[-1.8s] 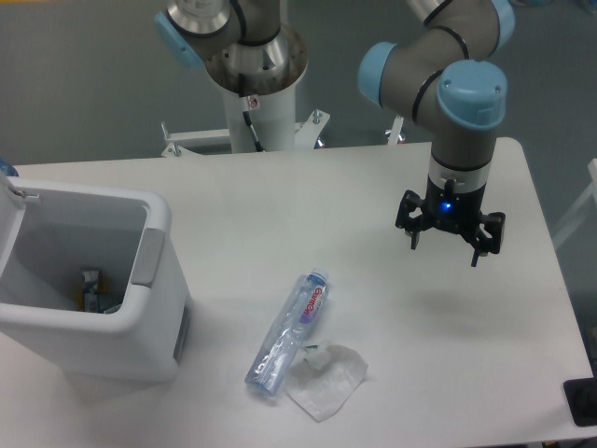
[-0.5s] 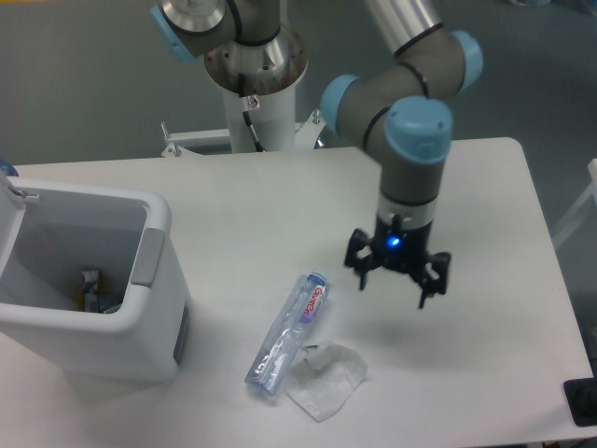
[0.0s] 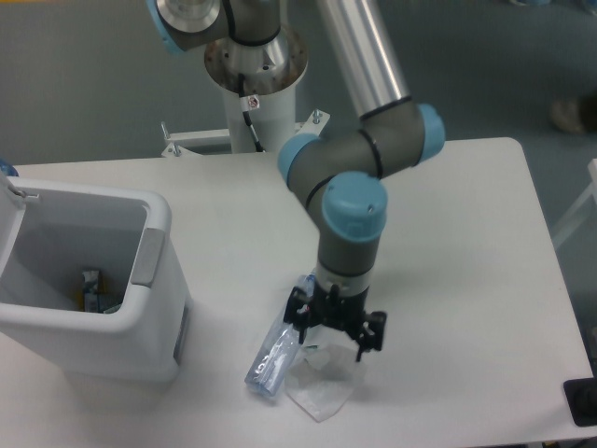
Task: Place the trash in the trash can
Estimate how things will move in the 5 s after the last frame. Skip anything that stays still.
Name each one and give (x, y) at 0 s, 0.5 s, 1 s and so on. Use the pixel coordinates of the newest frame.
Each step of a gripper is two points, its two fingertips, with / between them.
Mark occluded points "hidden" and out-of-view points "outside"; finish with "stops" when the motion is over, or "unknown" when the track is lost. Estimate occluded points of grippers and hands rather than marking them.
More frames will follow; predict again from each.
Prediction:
crumpled white plastic wrapper: (326, 379) (326, 379) (332, 380) (286, 361) (201, 326) (93, 285) (73, 277) (89, 280) stops
black two-finger gripper: (300, 343)/(358, 361) (293, 364)/(310, 371) (301, 374)/(307, 376) (250, 342)/(256, 345) (163, 294)/(170, 297) (55, 251)/(63, 253) (29, 226)/(73, 253) (129, 261)/(201, 297) (250, 332)/(316, 355) (247, 366)/(306, 385) (240, 374)/(296, 392)

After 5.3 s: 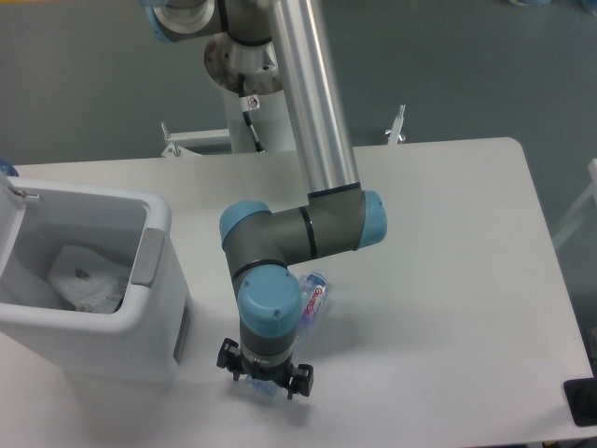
clear plastic bottle: (287, 336) (289, 337) (300, 346) (318, 345) (284, 320) (168, 289) (99, 269) (54, 256) (89, 280) (96, 288) (102, 296)
black two-finger gripper: (236, 380)/(290, 398) (243, 386)/(284, 400) (258, 401)/(300, 414) (274, 405)/(321, 419) (223, 364)/(280, 387) (87, 294)/(146, 334) (26, 267)/(65, 300) (3, 261)/(12, 276) (34, 266)/(45, 291) (185, 280)/(222, 298) (336, 293)/(399, 306)

